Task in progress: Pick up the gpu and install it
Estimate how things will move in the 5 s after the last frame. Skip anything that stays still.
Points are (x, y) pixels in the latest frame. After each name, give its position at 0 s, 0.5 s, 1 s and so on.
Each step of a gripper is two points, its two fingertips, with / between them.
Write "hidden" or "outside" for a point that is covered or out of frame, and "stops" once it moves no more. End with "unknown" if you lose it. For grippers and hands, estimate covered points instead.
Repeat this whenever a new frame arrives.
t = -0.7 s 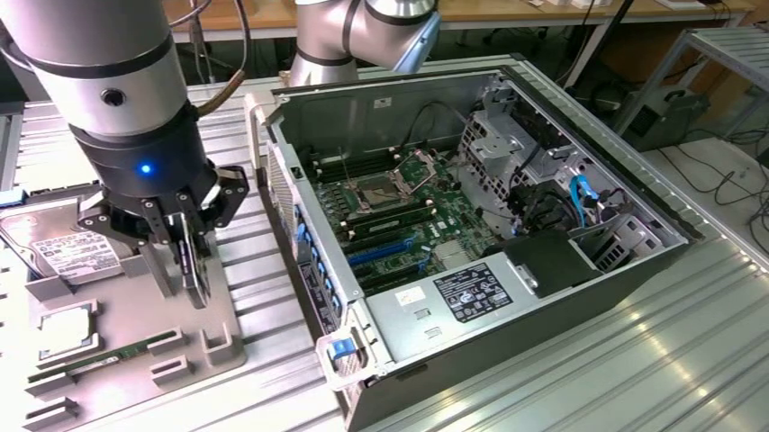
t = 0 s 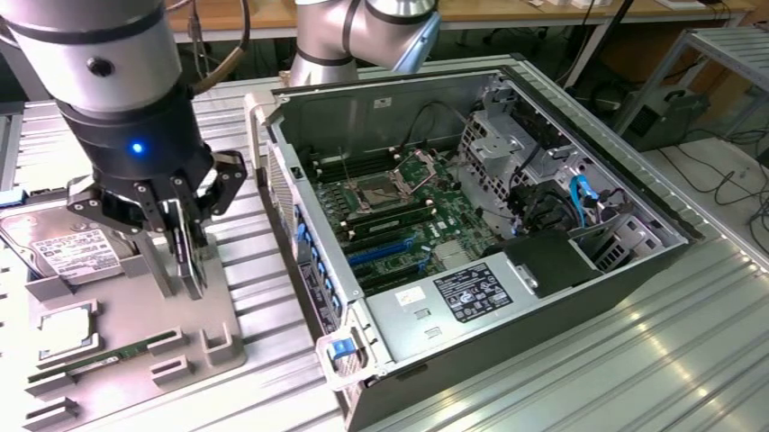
graphics card: (185, 247) (179, 233) (173, 216) (165, 195) (159, 181) (159, 179) (169, 177) (184, 174) (202, 169) (220, 166) (232, 164)
gripper: (199, 238)/(179, 243) (194, 224)/(174, 229) (189, 208)/(167, 213) (183, 190)/(160, 195) (178, 176)/(154, 181) (178, 176)/(154, 180) (187, 174)/(163, 179) (200, 172)/(177, 176) (218, 168)/(196, 173) (233, 166)/(211, 170) (242, 165)/(220, 169)

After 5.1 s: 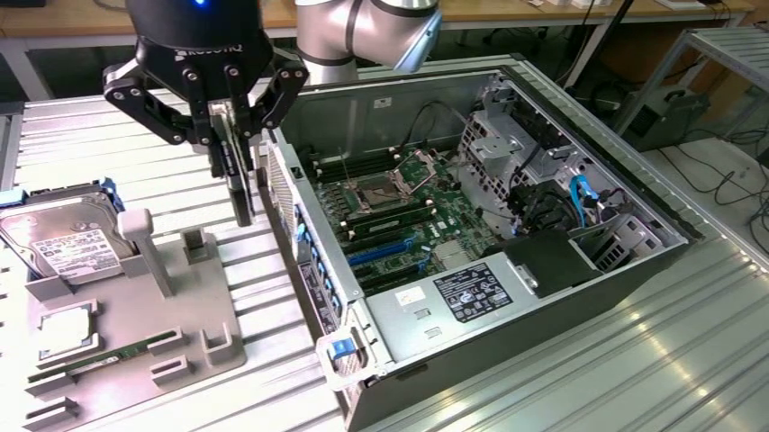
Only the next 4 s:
graphics card: (234, 163) (247, 162) (260, 160) (273, 157) (291, 155) (307, 153) (322, 150) (336, 147) (350, 145)
gripper: (244, 164)/(223, 169) (255, 163)/(234, 167) (268, 161)/(247, 165) (282, 159)/(261, 163) (296, 157)/(277, 161) (308, 155)/(289, 159) (322, 153)/(304, 156) (338, 150)/(320, 154) (351, 148)/(333, 151)

